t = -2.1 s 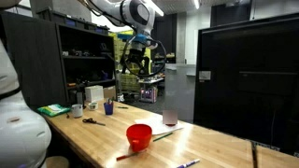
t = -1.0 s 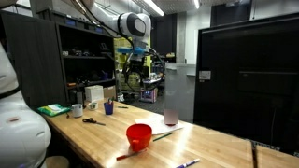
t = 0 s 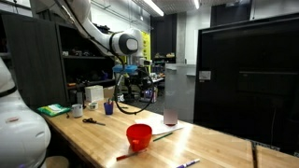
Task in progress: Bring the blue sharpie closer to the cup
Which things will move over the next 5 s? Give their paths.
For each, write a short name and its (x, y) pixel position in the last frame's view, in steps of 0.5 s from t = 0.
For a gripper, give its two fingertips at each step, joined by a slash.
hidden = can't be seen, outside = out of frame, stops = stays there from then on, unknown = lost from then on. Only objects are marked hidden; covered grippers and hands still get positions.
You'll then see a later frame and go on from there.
blue and white sharpie marker: (187, 164) (187, 164) (187, 164) (187, 164) (187, 164) (187, 164) (187, 164) (187, 164) (187, 164) (187, 164) (185, 151)
gripper: (142, 98)/(131, 95) (146, 102)/(135, 100) (161, 111)/(150, 107) (173, 128)/(163, 121) (183, 139)/(173, 130) (184, 141)/(174, 131) (191, 155)/(181, 143) (189, 166)/(179, 153) outside/(179, 159) (187, 166)/(185, 165) (187, 156)/(185, 154)

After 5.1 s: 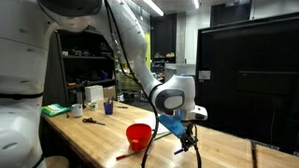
blue and white sharpie marker: (185, 149) (163, 116) (131, 102) (109, 105) (102, 107) (98, 108) (102, 108) (104, 109) (109, 110) (116, 109) (123, 107)
gripper: (186, 152)/(185, 150) (167, 115)/(165, 114) (133, 100)/(132, 100) (111, 106)/(109, 106) (101, 104)/(99, 105) (103, 107)/(101, 107) (105, 108)/(103, 108) (106, 109)/(105, 109) (109, 110)/(107, 110) (118, 109)/(117, 109) (126, 106)/(126, 106)

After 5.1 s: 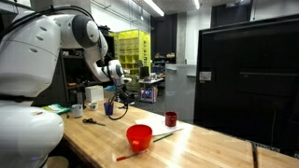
blue and white sharpie marker: (124, 107) (124, 111) (124, 116) (125, 120) (128, 124) (131, 126) hidden hidden hidden hidden hidden
gripper: (127, 106)/(126, 106) (126, 111)/(125, 111) (125, 117)/(124, 116) (125, 119)/(123, 118) (131, 105)/(124, 102) (150, 94)/(141, 94) (143, 103)/(134, 103) (139, 109)/(129, 109) (139, 110)/(129, 110) (137, 113)/(127, 113) (133, 122)/(123, 123)

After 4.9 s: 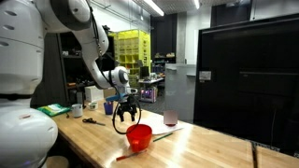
gripper: (133, 121)/(123, 122) (133, 127)/(122, 127) (133, 126)/(122, 126) (131, 115)/(120, 117) (131, 109)/(120, 111) (126, 109)/(116, 111) (125, 109)/(114, 110) (125, 109)/(114, 111) (126, 110)/(115, 111) (130, 110)/(119, 111) (133, 111)/(122, 111)

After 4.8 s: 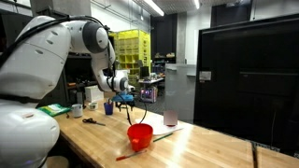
gripper: (131, 111)/(121, 111) (134, 112)/(124, 112) (133, 115)/(123, 114) (130, 116)/(120, 115) (125, 115)/(115, 113) (123, 114)/(112, 112) (122, 112)/(112, 110) (120, 111)/(109, 109) (127, 111)/(116, 111) (138, 106)/(128, 109) (140, 90)/(130, 94)

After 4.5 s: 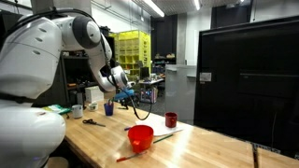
gripper: (138, 105)/(128, 108) (140, 90)/(130, 94) (141, 95)/(130, 98) (138, 108)/(127, 110) (125, 120)/(115, 116) (124, 121)/(114, 116) (116, 119)/(108, 115) (110, 124)/(105, 118) (115, 127)/(111, 120) (125, 125)/(120, 120) (127, 125)/(123, 120)

